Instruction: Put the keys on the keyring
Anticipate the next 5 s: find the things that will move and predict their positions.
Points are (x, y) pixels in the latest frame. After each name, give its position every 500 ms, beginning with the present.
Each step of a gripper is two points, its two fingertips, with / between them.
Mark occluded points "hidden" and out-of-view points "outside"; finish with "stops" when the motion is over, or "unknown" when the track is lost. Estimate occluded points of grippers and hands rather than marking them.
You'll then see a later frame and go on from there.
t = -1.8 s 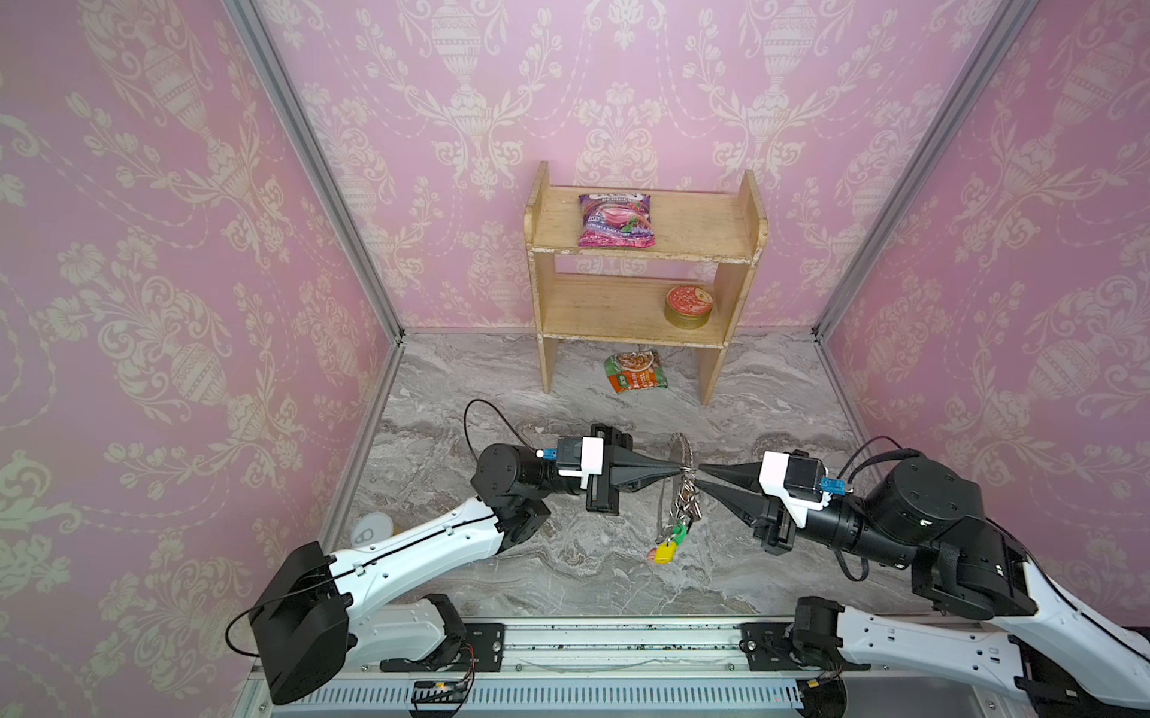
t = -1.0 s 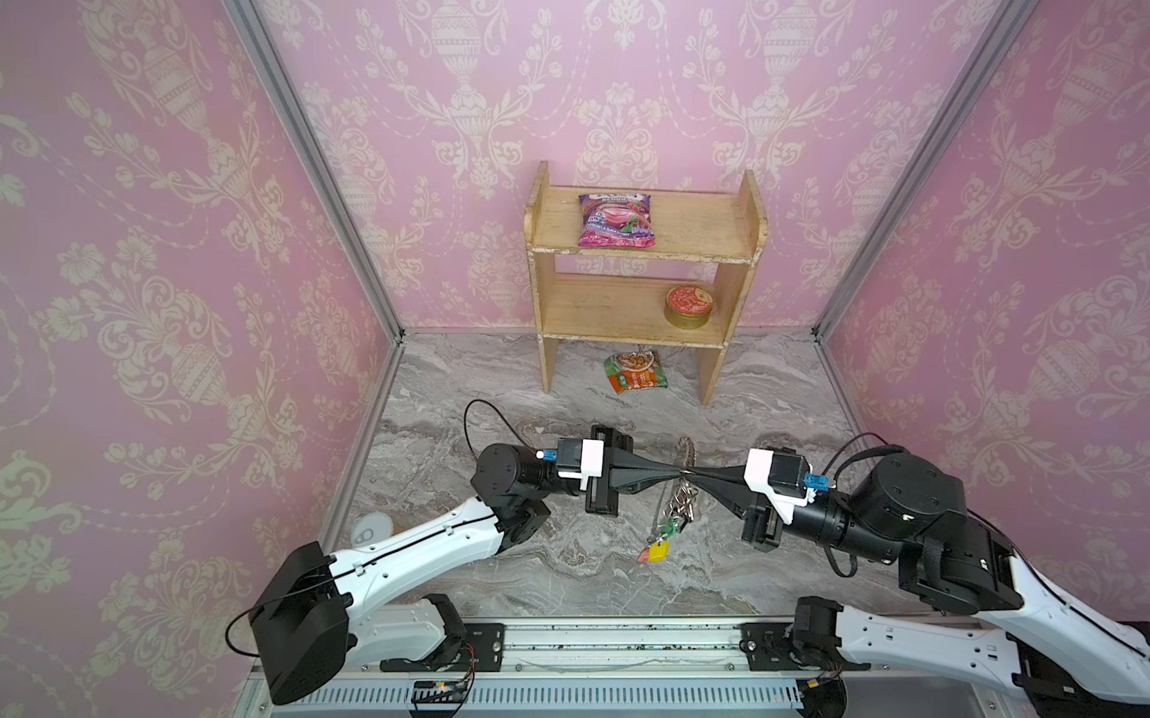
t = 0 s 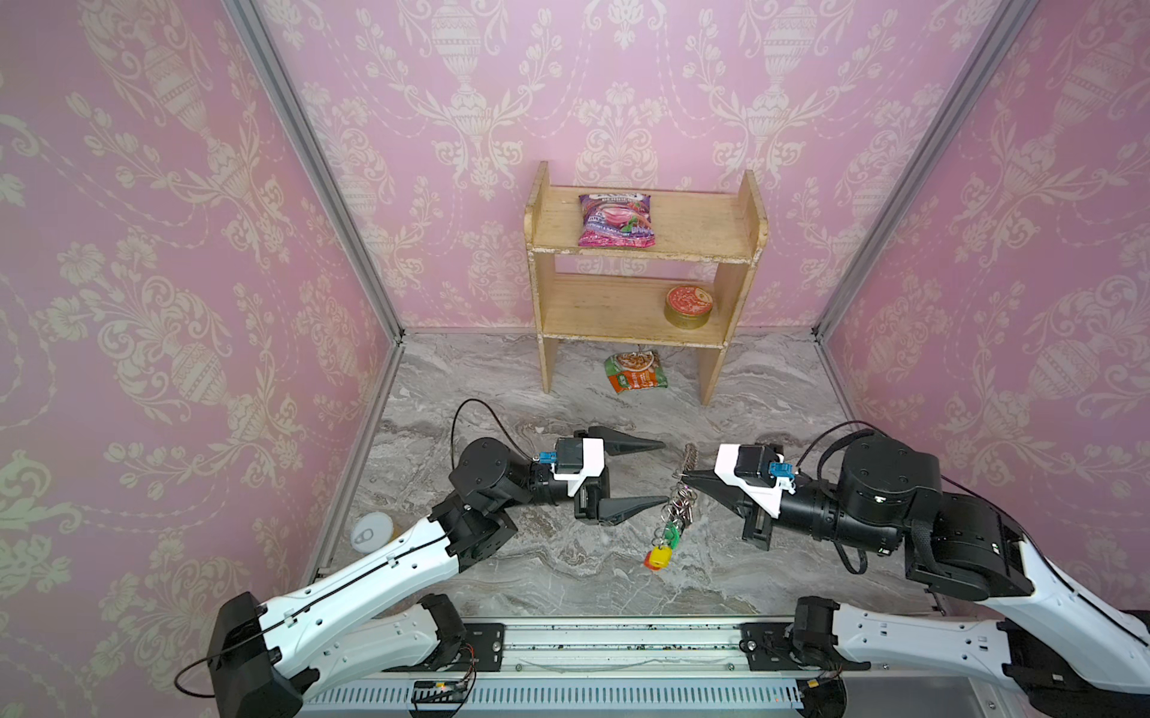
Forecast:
robot's left gripper: (662, 446)/(668, 497) (656, 449)/(662, 484) (668, 467)/(670, 484) (673, 470)/(673, 482) (676, 481)/(676, 482) (679, 483)/(679, 484) (680, 478)/(680, 479) stops
robot's right gripper: (684, 477)/(684, 477) (676, 479)/(676, 479) (678, 479)/(678, 479) (678, 480)/(678, 480) (680, 481)/(680, 481) (684, 485)/(687, 472) (701, 477)/(705, 464) (694, 490)/(697, 473) (690, 488)/(692, 478) stops

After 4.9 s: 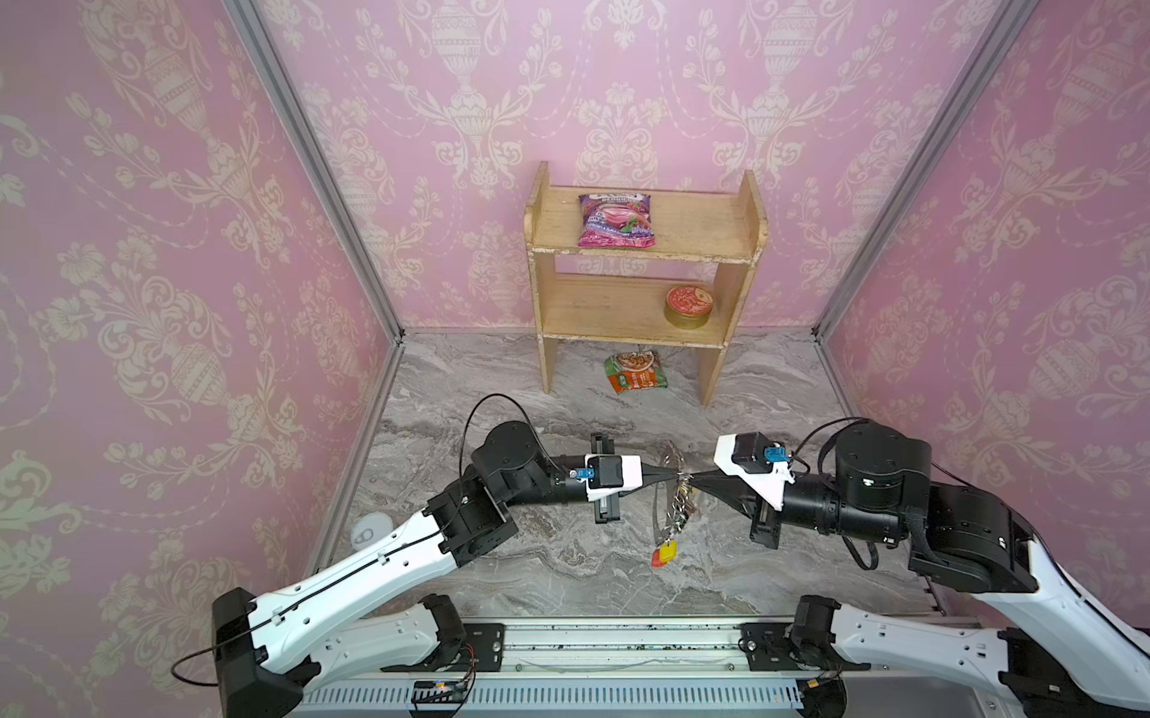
robot's left gripper: (677, 472)/(677, 473) (674, 461)/(674, 462) (680, 454)/(680, 455) (680, 456)/(680, 457) (681, 463)/(681, 464) (681, 465)/(681, 466) (681, 467)/(681, 468) (681, 468)/(681, 469) (678, 456)/(680, 480) (653, 444)/(664, 497) (668, 469)/(671, 491)

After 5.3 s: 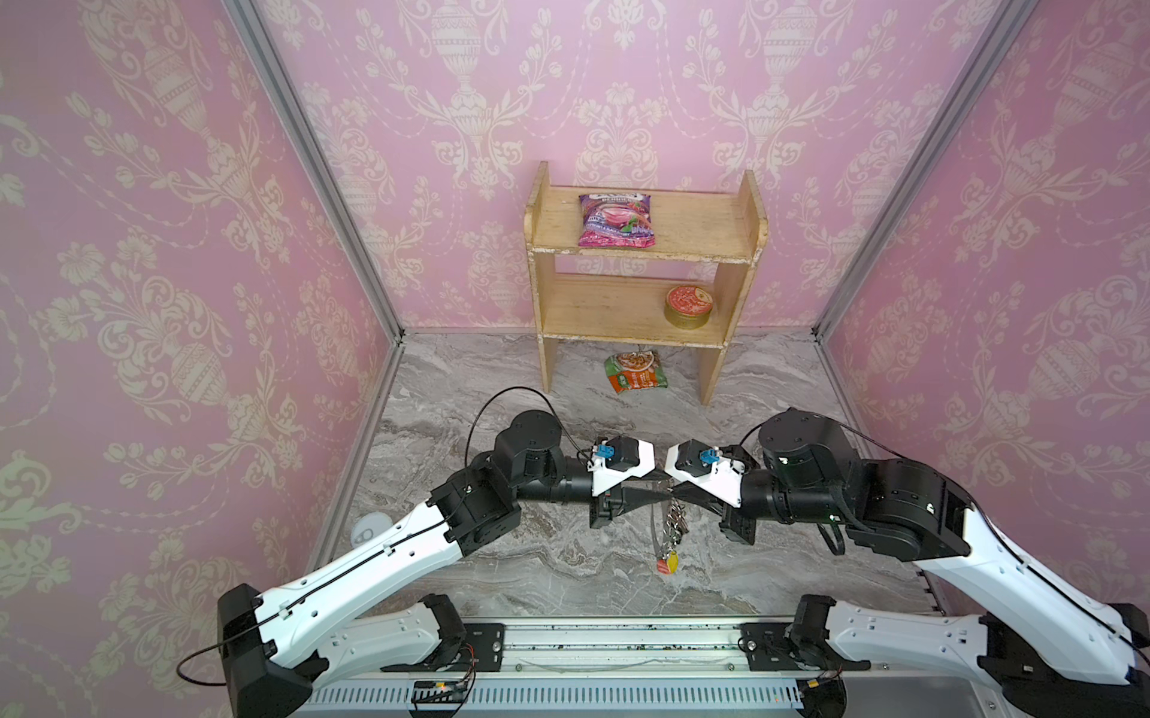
large metal keyring with tagged keys: (668, 513) (668, 512) (669, 512) (669, 508) (669, 501) (672, 494) (669, 481) (665, 470) (674, 474) (675, 481) (674, 486)
robot's left gripper: (669, 477)/(670, 496) (670, 480)/(672, 495) (670, 488)/(671, 490) (672, 484)/(672, 485) (673, 476)/(673, 477) (677, 465)/(677, 466) (678, 454)/(679, 455) (682, 441)/(683, 442) (678, 443)/(679, 444) (680, 451)/(680, 453) (681, 456)/(681, 457)
robot's right gripper: (674, 492)/(674, 492) (674, 492)/(674, 492) (676, 491)/(676, 491) (680, 491)/(683, 477) (686, 484)/(689, 473) (691, 475)/(691, 475) (685, 468)/(685, 468) (677, 458)/(677, 458) (691, 470)/(694, 461) (700, 463)/(705, 449) (689, 463)/(691, 453)

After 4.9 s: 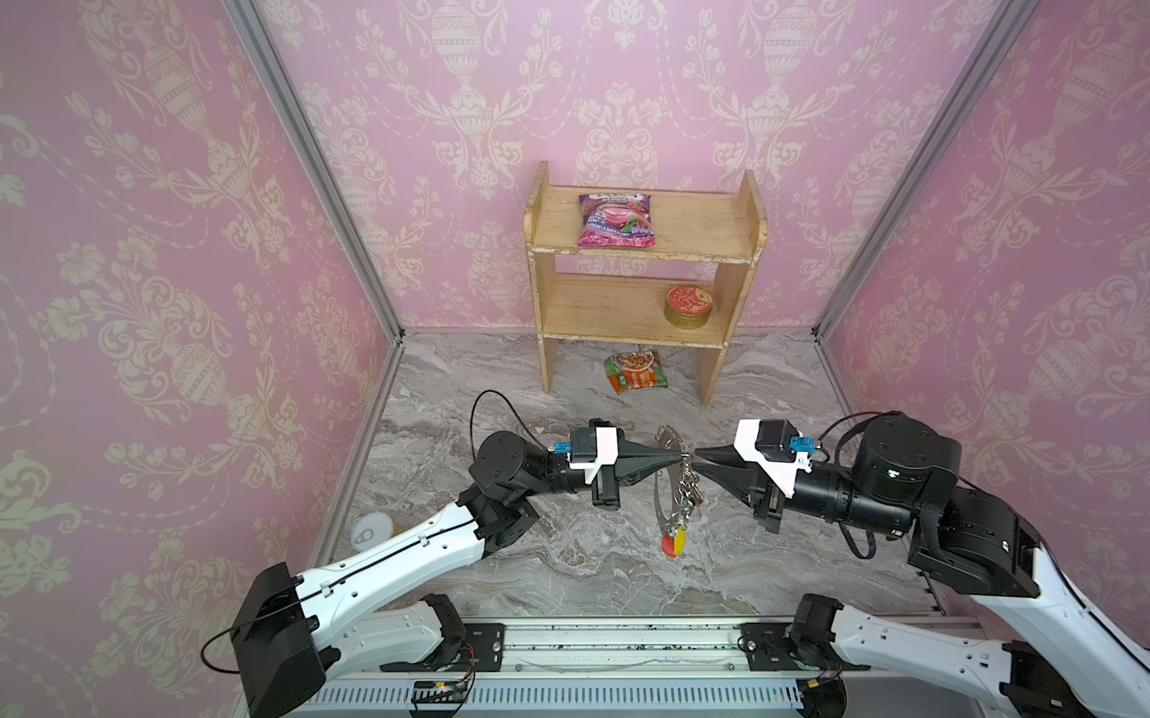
robot's left gripper: (681, 455)/(681, 457) (681, 457)/(681, 458) (679, 455)/(680, 464) (662, 455)/(668, 497) (668, 461)/(671, 487) (671, 467)/(673, 484) (663, 457)/(666, 475) (669, 448)/(672, 464) (680, 461)/(682, 477) stops
robot's right gripper: (691, 463)/(693, 454) (686, 460)/(687, 454) (686, 463)/(686, 463) (687, 478)/(687, 478) stops

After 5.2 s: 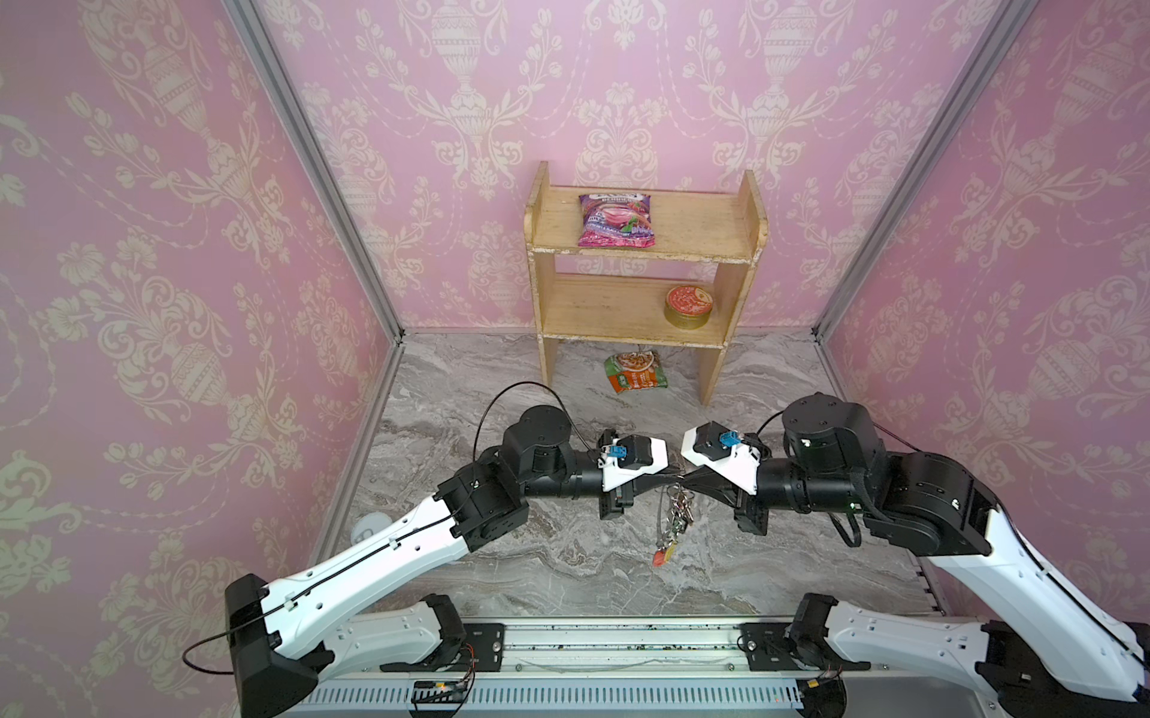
large metal keyring with tagged keys: (674, 504) (670, 503) (670, 504) (670, 495) (674, 485) (680, 474) stops
robot's left gripper: (678, 472)/(679, 479) (680, 476)/(681, 484) (681, 481)/(681, 482) (681, 476)/(681, 477) (684, 456)/(684, 457) (689, 445)/(689, 446) stops
robot's right gripper: (683, 482)/(683, 482) (683, 482)/(683, 482) (683, 484)/(683, 484) (687, 482)/(691, 466) (703, 464)/(707, 450) (688, 464)/(690, 458) (685, 465)/(687, 458) (711, 460)/(716, 446) (705, 454)/(710, 440) (698, 449)/(700, 443) (698, 446)/(698, 446)

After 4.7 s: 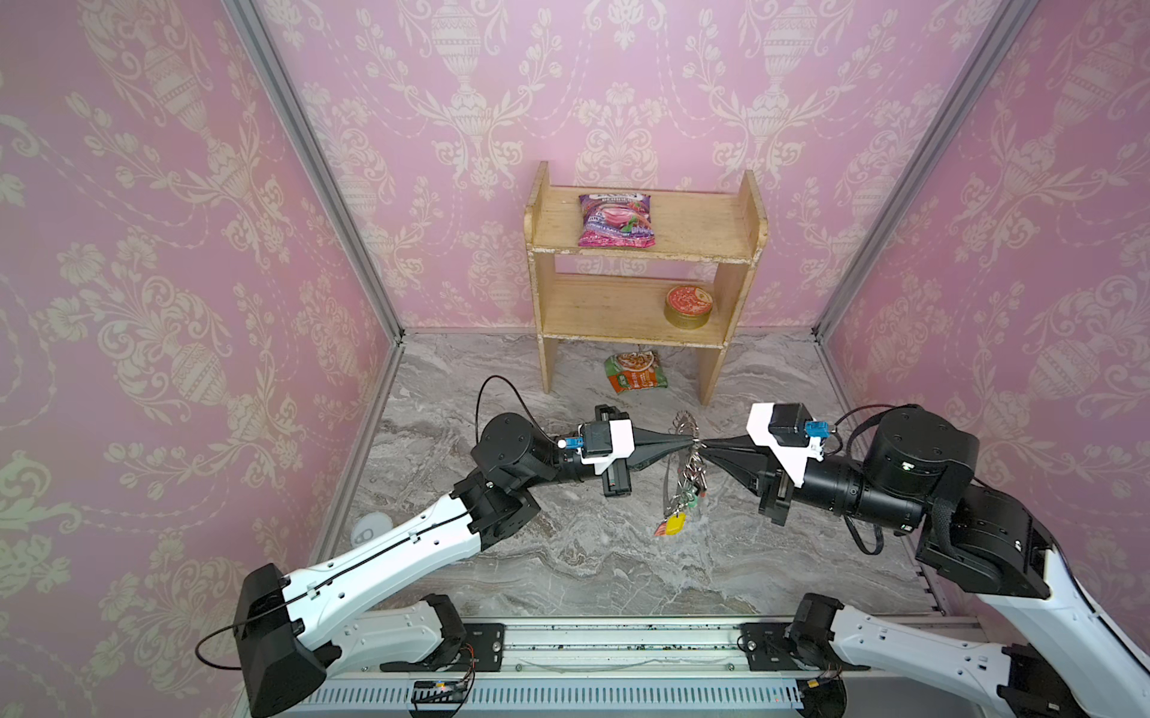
large metal keyring with tagged keys: (683, 468) (679, 470) (677, 461) (679, 461) (680, 461) (681, 461) (679, 461) (674, 462) (660, 458) (659, 461) (668, 469)
robot's right gripper: (698, 448)/(699, 445) (695, 447)/(695, 447) (688, 442)/(688, 441) (675, 453)/(675, 453) (709, 454)/(713, 444) (701, 452)/(705, 442) (693, 446)/(695, 439) (691, 441)/(691, 441) (679, 442)/(679, 442) (674, 445)/(674, 445) (694, 469)/(698, 455)

